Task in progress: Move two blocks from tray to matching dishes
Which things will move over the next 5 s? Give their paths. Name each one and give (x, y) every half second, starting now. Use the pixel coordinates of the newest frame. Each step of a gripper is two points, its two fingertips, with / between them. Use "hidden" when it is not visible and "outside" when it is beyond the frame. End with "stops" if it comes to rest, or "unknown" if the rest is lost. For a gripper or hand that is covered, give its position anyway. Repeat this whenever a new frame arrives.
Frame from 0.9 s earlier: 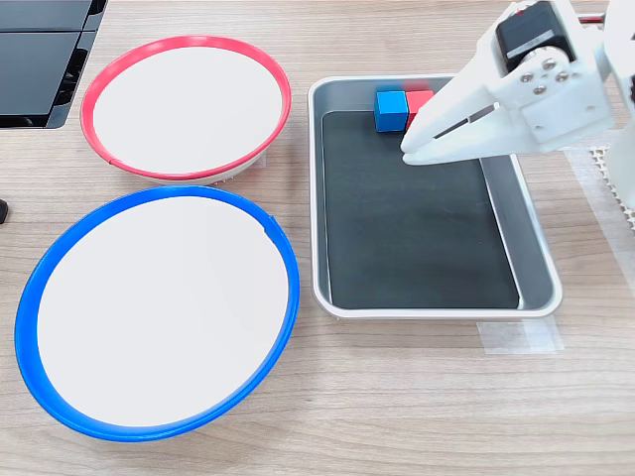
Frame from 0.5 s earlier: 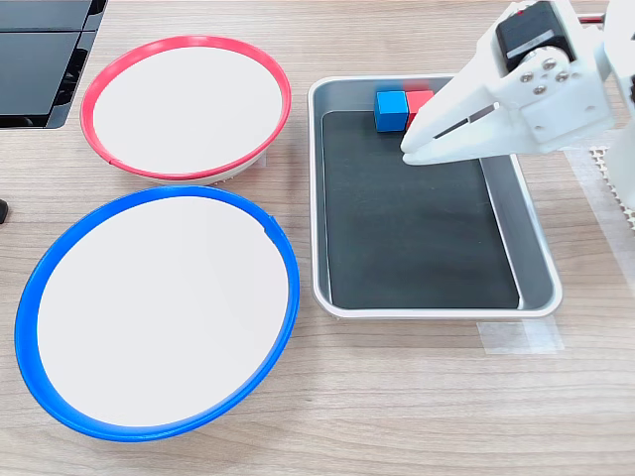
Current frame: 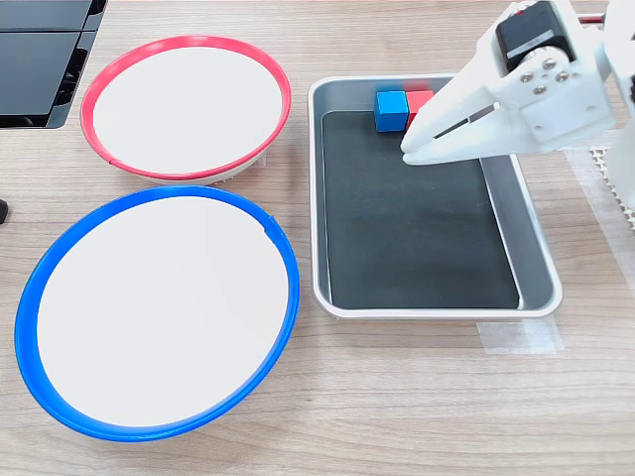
blue cube: (391, 111) (391, 111) (391, 111) (393, 119) (405, 159) (412, 182) (413, 183) (352, 178) (196, 313) (145, 333) (145, 333)
white robot gripper: (403, 149)/(405, 160) (427, 122)/(429, 133) (404, 73)/(412, 77) (379, 84)/(387, 86) (400, 111)/(408, 112) (419, 125)/(427, 121) (399, 189)/(430, 167) (328, 186)/(367, 167) (166, 291)/(192, 292) (379, 92)/(390, 94) (407, 91)/(443, 77)

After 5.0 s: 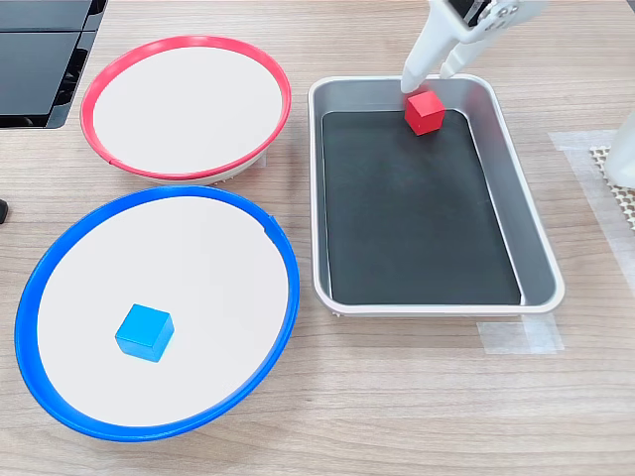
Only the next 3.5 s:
red cube: (425, 112) (424, 119) (320, 114) (212, 110) (188, 123) (168, 134) stops
white robot gripper: (407, 91)/(443, 77) (413, 119)/(443, 106) (300, 100)/(341, 101) (207, 83)/(255, 97) (314, 121)/(336, 133) (400, 152)/(402, 164) (404, 159)/(406, 170) (404, 159)/(406, 170)

